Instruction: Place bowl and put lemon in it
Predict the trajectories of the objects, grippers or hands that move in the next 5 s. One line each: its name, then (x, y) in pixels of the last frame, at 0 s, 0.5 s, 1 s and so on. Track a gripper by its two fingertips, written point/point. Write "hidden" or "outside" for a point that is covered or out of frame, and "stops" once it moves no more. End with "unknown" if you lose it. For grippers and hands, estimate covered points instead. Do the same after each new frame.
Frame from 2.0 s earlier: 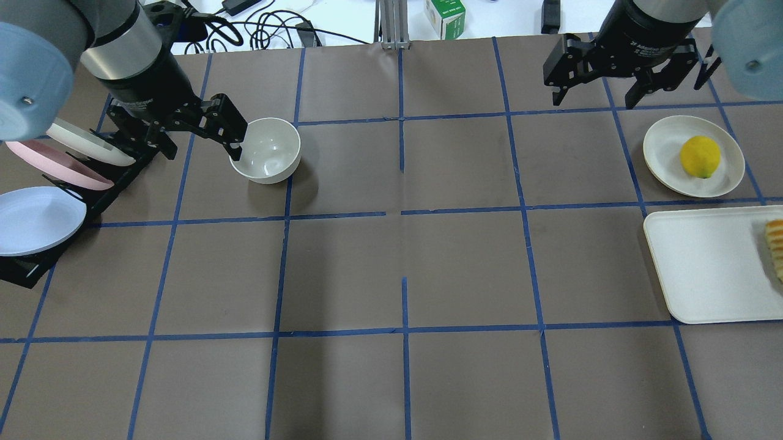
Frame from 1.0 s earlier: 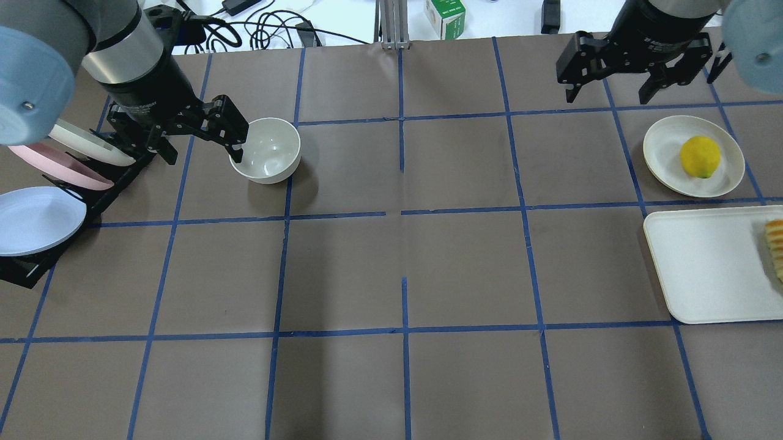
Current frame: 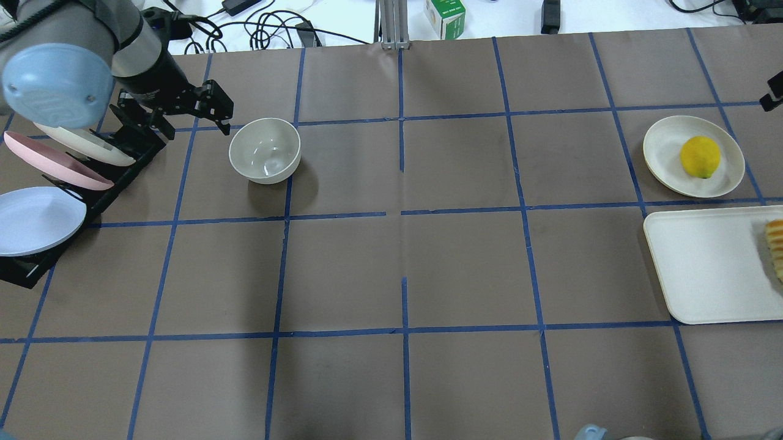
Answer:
white bowl: (266, 150) (266, 150) (266, 150) (266, 150) (271, 149) (315, 146) (381, 159) (402, 180) (405, 190) stops
yellow lemon: (700, 156) (700, 156) (700, 156) (702, 158) (710, 155) (743, 140) (754, 128) (688, 128) (590, 131) (555, 133) (510, 151)
robot's left gripper: (174, 136)/(225, 131) (205, 136)/(248, 135) (210, 149)/(249, 149) (228, 158)/(251, 158) (247, 154)/(247, 154) (291, 144)/(291, 144) (358, 170)/(358, 170) (370, 192)/(370, 192) (372, 192)/(377, 191) (324, 166)/(365, 158) (239, 126)/(289, 122)
robot's right gripper: (769, 102)/outside (743, 128)/outside (697, 148)/(737, 143) (685, 152)/(719, 148) (696, 150)/(721, 147) (742, 124)/(774, 121) (744, 122)/outside (661, 118)/(702, 120) (562, 124)/(603, 129) (538, 128)/(577, 133) (473, 138)/(506, 142)

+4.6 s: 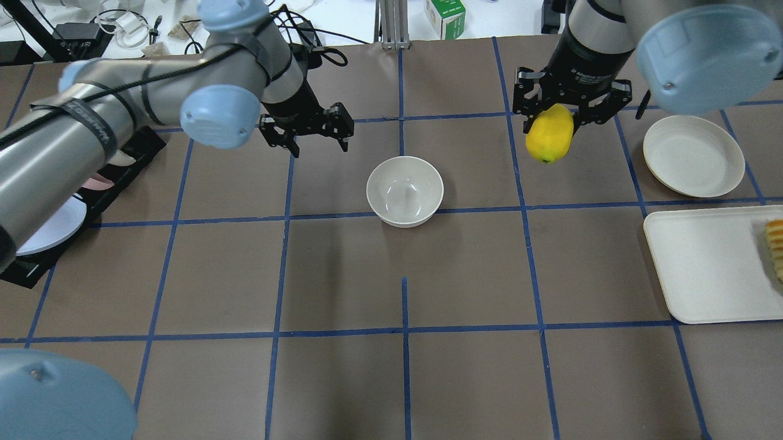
yellow lemon: (549, 133) (495, 157) (441, 182) (401, 199) stops
robot's left gripper: (301, 154)/(345, 148) (226, 123)/(278, 120) (201, 128)/(258, 125) (197, 150)/(254, 147) (183, 141)/(242, 137) (189, 142)/(247, 138) (188, 143)/(246, 139) (189, 150)/(247, 146) (166, 159)/(227, 158) (160, 162)/(223, 162) (158, 158)/(222, 158)
robot's right gripper: (530, 128)/(568, 133) (444, 146)/(475, 150) (398, 180)/(426, 181) (391, 193)/(418, 192) (385, 187)/(427, 185) (404, 157)/(457, 156) (503, 151)/(569, 149) (531, 152)/(601, 150) (534, 137)/(605, 134) stops

